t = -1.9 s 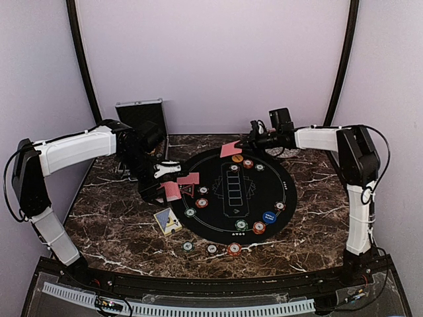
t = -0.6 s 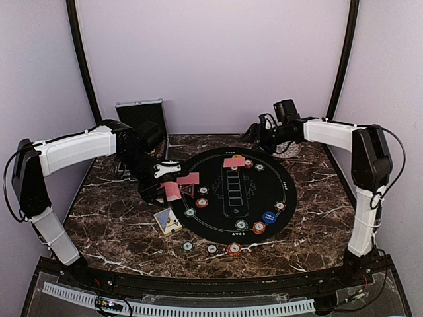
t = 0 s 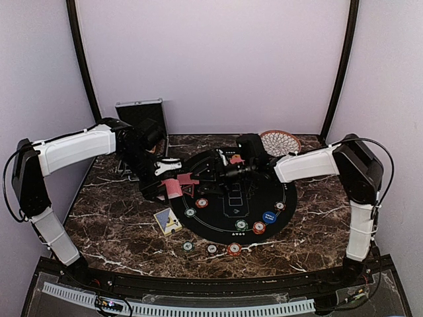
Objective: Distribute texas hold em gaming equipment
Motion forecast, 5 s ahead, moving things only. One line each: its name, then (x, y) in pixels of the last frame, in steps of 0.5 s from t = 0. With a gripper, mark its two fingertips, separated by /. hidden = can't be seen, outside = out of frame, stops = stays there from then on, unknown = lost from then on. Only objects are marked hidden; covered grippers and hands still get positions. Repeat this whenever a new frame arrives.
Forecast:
red-backed playing card: (172, 187) (173, 186) (174, 185) (175, 184) (176, 183) (177, 184) (178, 183) (178, 182) (178, 183) (183, 183) (228, 190)
robot's right gripper: (192, 178)/(200, 190) (179, 182)/(187, 195) (171, 183)/(178, 196) (164, 183)/(171, 196) (168, 183)/(175, 195) (178, 182)/(182, 190) (185, 181)/(186, 183) (189, 178)/(191, 184) (185, 180)/(187, 184) (190, 183)/(190, 184) (238, 187)/(238, 187)

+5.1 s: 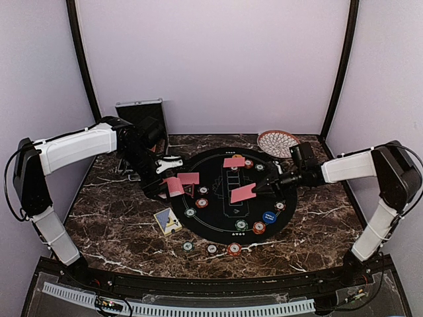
red-backed playing card: (243, 193) (255, 207) (249, 205) stops
robot's right gripper: (252, 191)/(252, 191) (264, 205)/(264, 205) (257, 201)/(258, 202) (260, 200)/(269, 204) (212, 174)/(224, 186) (184, 178)/(195, 192) (171, 183)/(182, 198) (161, 183)/(171, 199) (168, 185)/(176, 198) (174, 184)/(180, 192) (180, 182)/(182, 186)

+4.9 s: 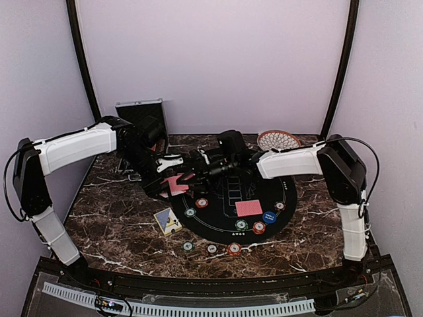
red-backed playing card: (176, 184) (178, 182) (184, 181) (201, 172) (194, 171) (189, 173) stops
robot's right gripper: (179, 183)/(182, 187) (184, 181)/(186, 183) (194, 178)/(195, 179) (211, 169)/(211, 170) (201, 165)/(202, 166) (191, 168)/(193, 171) (193, 165)/(202, 173) (197, 162)/(211, 173) (184, 176)/(194, 189) (174, 176)/(183, 190) (168, 178)/(177, 193)

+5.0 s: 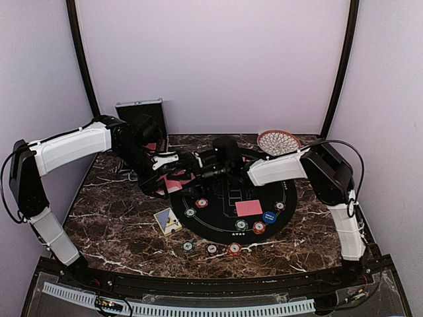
red-backed playing card: (172, 182) (172, 182) (172, 182) (173, 182) (173, 181) (174, 181) (175, 181) (175, 180) (175, 179) (175, 180) (181, 178)
robot's right gripper: (168, 178)/(176, 193) (159, 181)/(168, 196) (164, 182)/(173, 195) (171, 181)/(177, 190) (175, 180)/(179, 186) (179, 180)/(181, 183) (183, 179)/(184, 181) (186, 174)/(186, 175) (186, 171)/(187, 174) (183, 179)/(184, 182) (187, 178)/(187, 179)

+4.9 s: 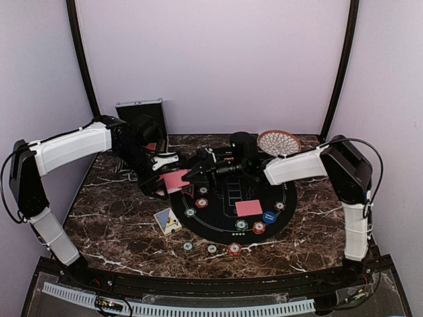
red-backed playing card: (176, 180) (194, 175) (216, 166) (237, 157) (234, 160) (230, 162) hidden hidden hidden hidden hidden
robot's right gripper: (184, 179)/(184, 179) (204, 174)/(204, 174) (235, 159)/(235, 159) (243, 155)/(243, 155) (247, 161)/(250, 162) (248, 152)/(259, 159) (199, 167)/(210, 179) (181, 173)/(191, 185) (171, 173)/(181, 186) (163, 177)/(173, 189) (169, 182)/(176, 193)

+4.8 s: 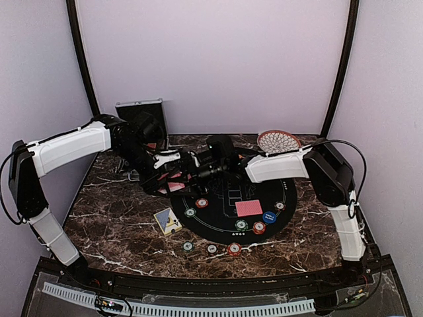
red-backed playing card: (174, 181) (173, 183) (173, 185) (173, 185) (173, 186) (175, 185) (175, 185) (188, 198) (209, 218) (212, 222) (212, 222)
robot's left gripper: (167, 182)/(170, 196) (167, 186)/(169, 201) (166, 186)/(168, 201) (167, 186)/(169, 201) (165, 188)/(167, 203) stops
robot's right gripper: (166, 181)/(175, 193) (172, 184)/(177, 192) (175, 185)/(177, 188) (177, 184)/(179, 187) (180, 187)/(185, 193) (181, 187)/(183, 190) (188, 182)/(189, 182) (187, 175)/(189, 181) (196, 184)/(203, 191) (215, 208)/(227, 211) (214, 212)/(226, 213)

